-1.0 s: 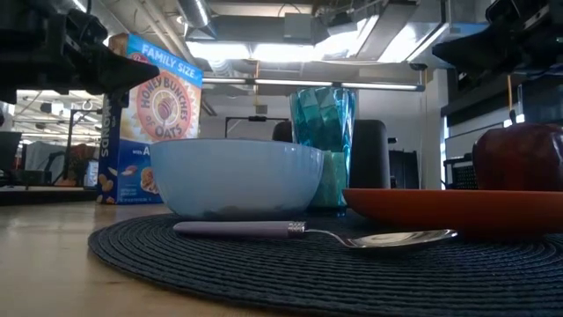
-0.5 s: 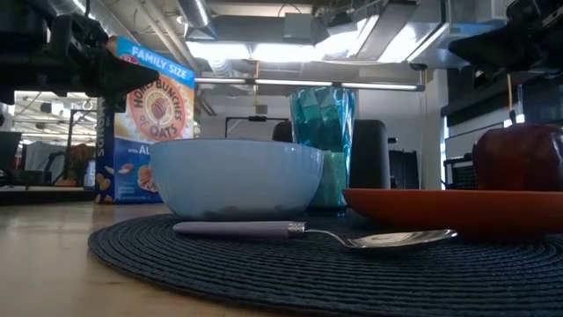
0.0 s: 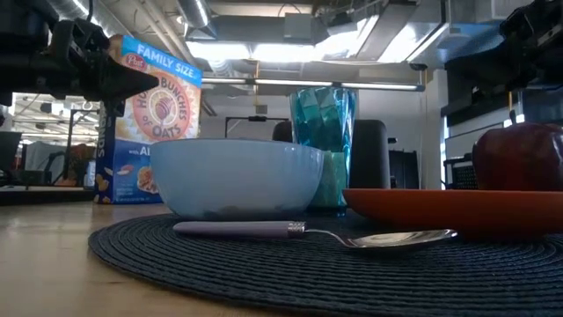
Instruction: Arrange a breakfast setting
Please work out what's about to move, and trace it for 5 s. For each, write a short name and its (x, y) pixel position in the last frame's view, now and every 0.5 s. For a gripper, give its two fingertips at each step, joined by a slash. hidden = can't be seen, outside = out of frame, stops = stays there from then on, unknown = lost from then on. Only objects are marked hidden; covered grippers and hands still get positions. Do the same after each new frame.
robot's left gripper: (159, 81)/(159, 81) (158, 87)/(158, 87) (157, 86)/(157, 86) (153, 59)/(153, 59) (155, 65)/(155, 65) (158, 71)/(157, 71) (155, 76)/(155, 76) stops

